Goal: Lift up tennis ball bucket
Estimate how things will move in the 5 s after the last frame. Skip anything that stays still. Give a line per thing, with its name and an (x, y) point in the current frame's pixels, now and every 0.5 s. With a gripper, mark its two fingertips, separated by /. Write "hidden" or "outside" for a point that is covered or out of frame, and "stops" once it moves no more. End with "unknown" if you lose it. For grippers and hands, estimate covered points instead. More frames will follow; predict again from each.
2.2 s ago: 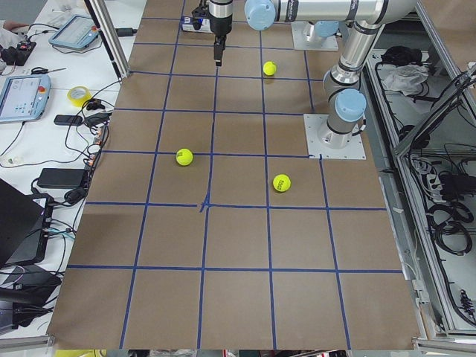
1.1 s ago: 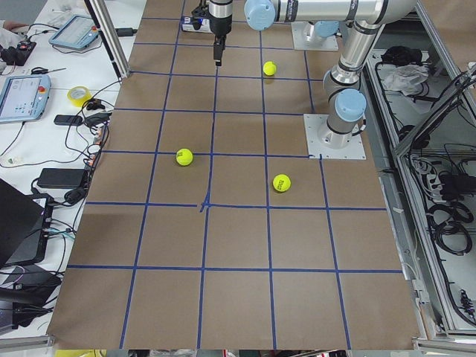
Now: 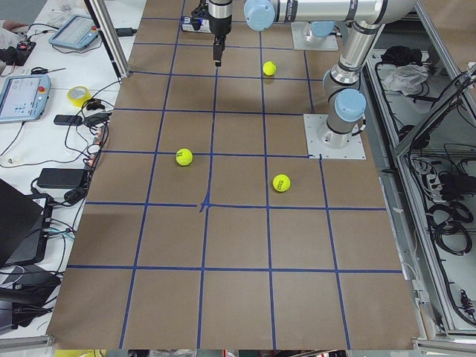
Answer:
white and blue tennis ball can: (198, 25) (198, 25) (198, 25) (198, 26) (198, 28) (197, 38) (196, 49) (196, 60) (198, 71) (198, 82) (199, 89)
robot's right gripper: (208, 9)/outside (202, 24)/(204, 14) (199, 31)/(202, 21) (200, 35)/(202, 25) (200, 35)/(202, 27) (197, 36)/(197, 28) (201, 55)/(196, 49) (205, 65)/(196, 60) (207, 81)/(195, 78) (207, 91)/(193, 89) (209, 90)/(193, 89)

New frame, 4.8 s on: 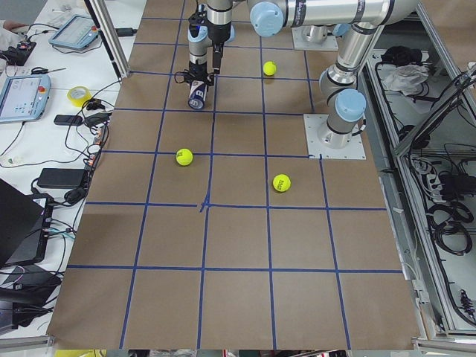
white and blue tennis ball can: (199, 89) (199, 89) (199, 89) (199, 89) (199, 89) (199, 89) (199, 89) (199, 89) (193, 88) (185, 87) (182, 85)
robot's left gripper: (217, 74)/(219, 58) (217, 75)/(219, 59) (215, 77)/(216, 60) (201, 85)/(203, 67) (196, 93)/(198, 75) (196, 99)/(197, 80) (197, 103)/(197, 85) (197, 103)/(197, 85) (196, 99)/(195, 87) (183, 91)/(183, 87) (173, 76)/(173, 75)
robot's right gripper: (208, 92)/(193, 90) (208, 77)/(190, 75) (197, 31)/(181, 25) outside outside outside outside stops

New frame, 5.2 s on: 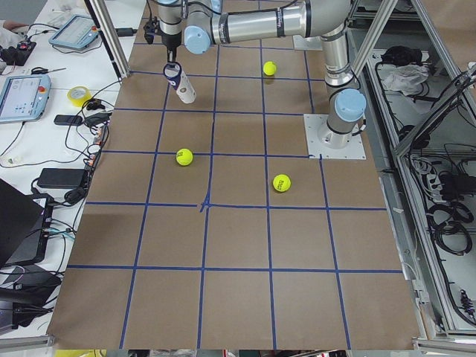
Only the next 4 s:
white and blue tennis ball can: (180, 83) (180, 80) (181, 77) (183, 76) stops
robot's left gripper: (173, 68)/(173, 68) (173, 57)/(173, 57) (178, 60)/(178, 60) (181, 59)/(181, 59) (182, 58)/(186, 49) (188, 46)/(192, 32) (199, 58)/(200, 43) (210, 66)/(211, 50) (213, 68)/(213, 53)

